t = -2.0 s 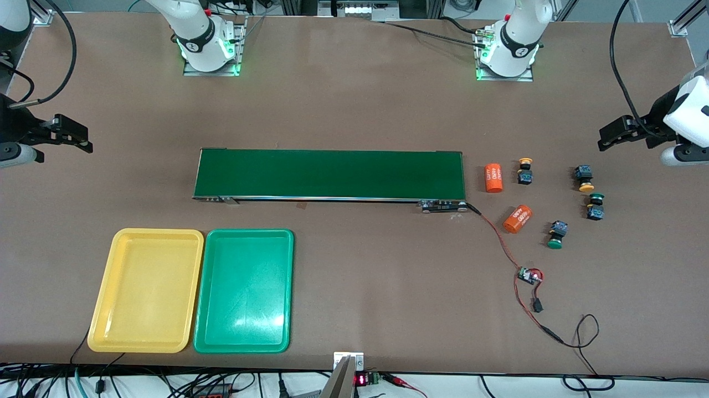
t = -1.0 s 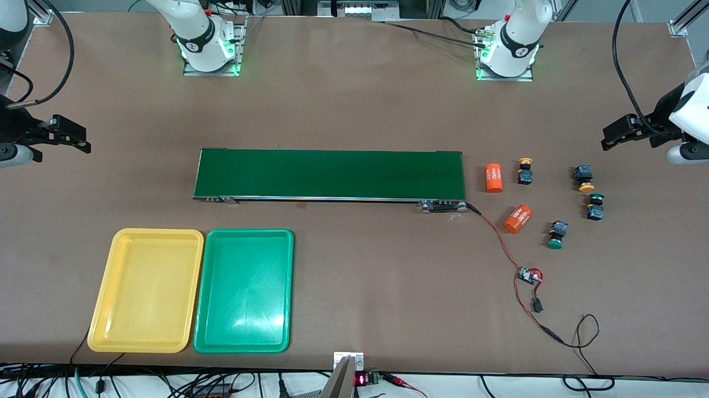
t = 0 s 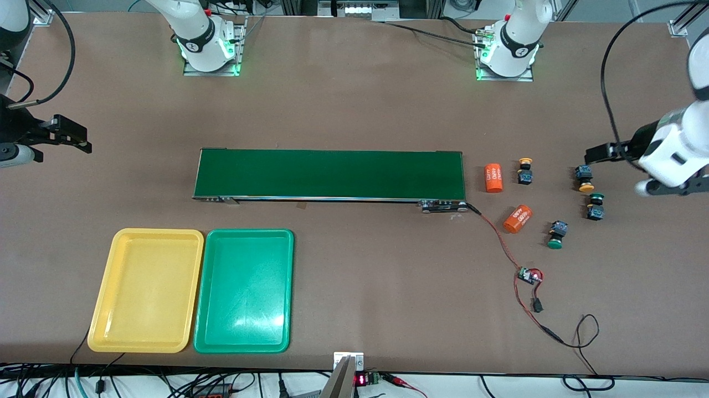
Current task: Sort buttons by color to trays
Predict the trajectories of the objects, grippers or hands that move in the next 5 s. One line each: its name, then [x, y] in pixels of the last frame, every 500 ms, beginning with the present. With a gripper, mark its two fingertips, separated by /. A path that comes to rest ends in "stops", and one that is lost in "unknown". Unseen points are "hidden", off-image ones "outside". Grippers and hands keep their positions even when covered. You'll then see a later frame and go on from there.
green-capped push button: [557, 234] [557, 234] [557, 234] [557, 234] [557, 234] [557, 234] [557, 234] [557, 234] [558, 235] [560, 236] [549, 212]
robot's left gripper: [586, 161]/[625, 158] [562, 203]/[597, 201] [547, 223]/[577, 219] [543, 222]/[572, 221] [544, 227]/[572, 229] [544, 227]/[570, 230] [543, 226]/[564, 228] [543, 227]/[565, 230] [545, 228]/[567, 232] [552, 230]/[564, 232] [551, 210]/[564, 213]

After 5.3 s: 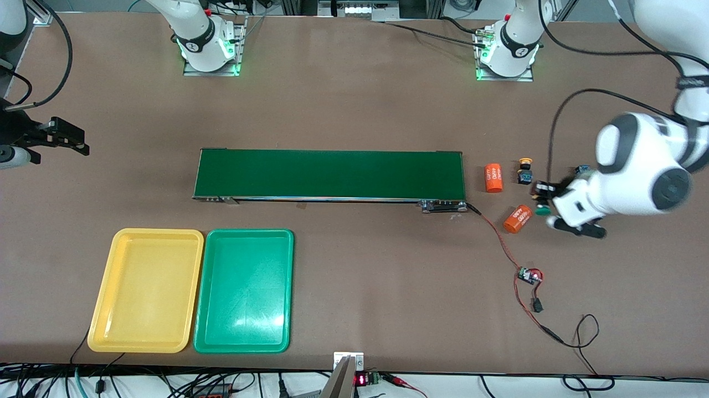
green-capped push button: [543, 200] [487, 176] [455, 170] [441, 175] [434, 175] [431, 174] [425, 174] [420, 174] [413, 174] [407, 174] [401, 174]
robot's left gripper: [532, 192]/[545, 195] [480, 171]/[493, 173] [449, 165]/[462, 165] [437, 171]/[449, 171] [428, 170]/[445, 170] [461, 187]/[492, 183] [509, 200]/[541, 199] [523, 190]/[551, 192] [516, 177]/[543, 180] [512, 171]/[537, 174] [517, 171]/[528, 173]
robot's right gripper: [41, 160]/[86, 152] [43, 162]/[87, 155] [42, 162]/[87, 155] [42, 164]/[86, 156] [51, 170]/[94, 163] [56, 173]/[98, 165] [73, 170]/[112, 162] [98, 154]/[133, 146] [137, 131]/[170, 128] [188, 134]/[222, 133] [228, 138]/[261, 139]

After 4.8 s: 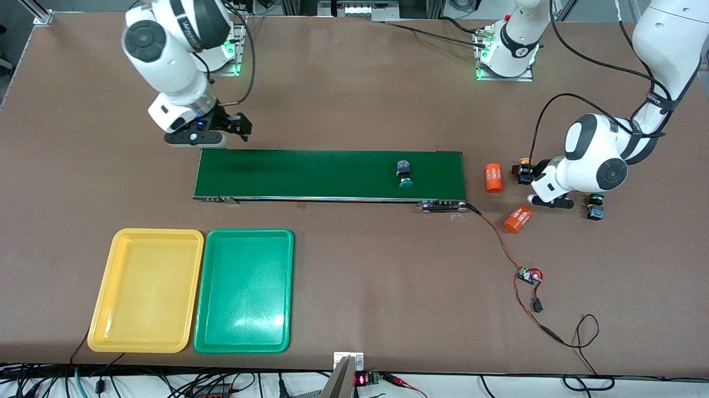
green-capped push button: [404, 174] [398, 174] [392, 174] [386, 174] [379, 174] [373, 174] [367, 173] [361, 172] [355, 172] [349, 172] [343, 172]
yellow-capped push button: [525, 170] [529, 173] [513, 180] [473, 182] [451, 178] [443, 176] [435, 175] [429, 175] [422, 175] [417, 175] [410, 175]
robot's left gripper: [513, 171]/[533, 173] [520, 173]/[532, 175] [516, 183]/[530, 187] [458, 184]/[471, 188] [445, 181]/[458, 182] [432, 177]/[447, 177] [472, 191]/[502, 193] [494, 188]/[522, 189] [485, 182]/[512, 183] [479, 177]/[505, 178] [484, 177]/[498, 178]
robot's right gripper: [211, 139]/[244, 139] [242, 141]/[273, 141] [246, 145]/[277, 144] stops

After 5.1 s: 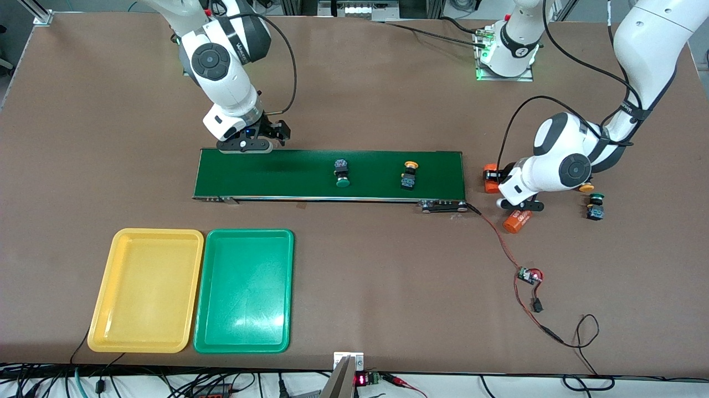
green-capped push button: [341, 172] [336, 172] [330, 172] [324, 172] [317, 172] [312, 172] [305, 172] [298, 172] [292, 172] [286, 172] [282, 173]
yellow-capped push button: [409, 175] [403, 175] [397, 175] [392, 175] [385, 175] [379, 175] [372, 175] [366, 174] [359, 174] [352, 174] [346, 174]
orange cylinder: [492, 178] [502, 183] [472, 179] [442, 174] [441, 179] [440, 180] [433, 176] [427, 175] [420, 175] [413, 175] [407, 174]
robot's left gripper: [485, 178]/[499, 179] [494, 181]/[509, 184] [460, 167]/[474, 176] [438, 162]/[447, 175] [445, 172]/[450, 186] [440, 170]/[446, 189] [465, 172]/[482, 199] [535, 195]/[563, 216] [580, 204]/[613, 216] [587, 213]/[616, 220] [578, 211]/[604, 217]
robot's right gripper: [251, 144]/[282, 144] [251, 144]/[282, 144] [251, 144]/[281, 144] [247, 147]/[279, 146] [242, 153]/[273, 151] [247, 162]/[278, 161] [253, 171]/[284, 169] [254, 171]/[284, 171] [256, 171]/[286, 171] [266, 174]/[294, 174] [276, 178]/[288, 178]

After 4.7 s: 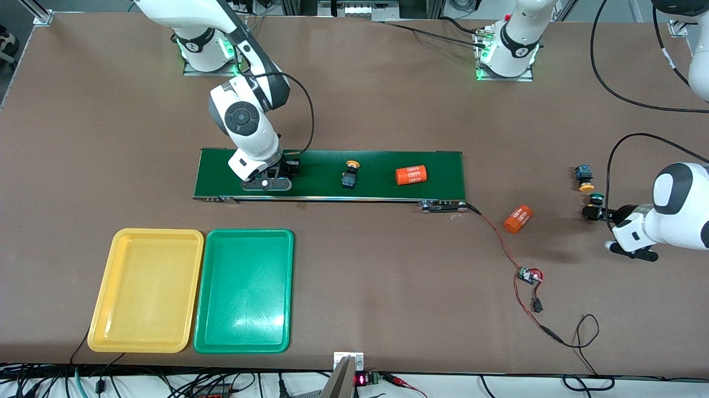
green-capped push button: [284, 172] [278, 178] [251, 210] [219, 255] [222, 269] [225, 282] stops
yellow-capped push button: [350, 174] [343, 174] [337, 174] [331, 174] [324, 174] [317, 174] [310, 174] [302, 174] [295, 174] [288, 174] [282, 174]
orange cylinder: [411, 175] [404, 174] [398, 174] [391, 174] [384, 174] [377, 174] [370, 174] [362, 174] [355, 174] [349, 174] [342, 174]
green-capped push button: [595, 207] [595, 207] [595, 206] [584, 203] [543, 194] [503, 187] [470, 178] [445, 172] [439, 174] [436, 175] [429, 175]
robot's left gripper: [584, 212]/[612, 218] [578, 209]/[604, 215] [583, 208]/[599, 213] [581, 207]/[593, 211] [535, 198]/[547, 202] [493, 190]/[506, 193] [460, 182]/[473, 184] [435, 173]/[448, 174] [433, 180]/[446, 180] [443, 192]/[473, 191] [507, 212]/[537, 216]
robot's right gripper: [271, 176]/[292, 176] [274, 182]/[287, 182] [241, 216]/[256, 215] [211, 270]/[225, 268] [220, 288]/[233, 287] [215, 289]/[232, 286] [205, 277]/[237, 270] [215, 247]/[249, 238] [219, 230]/[251, 223] stops

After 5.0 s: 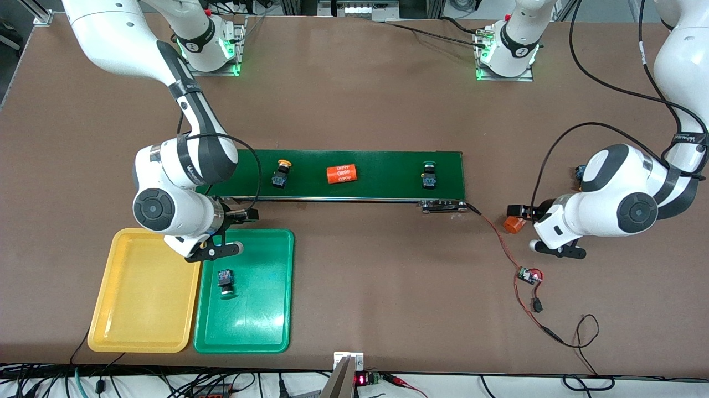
yellow-capped push button: [281, 174] [275, 174] [268, 173] [262, 172] [256, 172] [250, 172] [237, 180] [203, 202] [147, 240] [150, 248] [153, 250]
orange cylinder: [341, 174] [334, 174] [327, 174] [321, 174] [315, 174] [309, 174] [302, 174] [296, 172] [289, 172] [284, 172] [277, 172]
green-capped push button: [429, 175] [422, 175] [415, 175] [409, 175] [403, 175] [397, 175] [391, 175] [385, 175] [378, 175] [371, 175] [365, 174]
orange cylinder: [517, 218] [517, 218] [517, 218] [517, 218] [517, 218] hidden hidden hidden [444, 172] hidden hidden
robot's left gripper: [510, 213]/[539, 218] [514, 220]/[543, 234] [511, 220]/[536, 238] [507, 215]/[530, 232] [512, 218]/[524, 227] [499, 201]/[509, 214] [468, 176]/[475, 190] [452, 171]/[452, 187] [443, 166]/[442, 181] [448, 161]/[446, 191] [522, 179]/[531, 211]
robot's right gripper: [220, 224]/[251, 219] [196, 211]/[228, 209] [213, 166]/[243, 170] [232, 164]/[262, 165] [231, 167]/[261, 168] [234, 173]/[260, 174] [237, 182]/[250, 182] [190, 214]/[205, 213] [140, 246]/[154, 244] [144, 256]/[158, 253] [141, 257]/[159, 254]

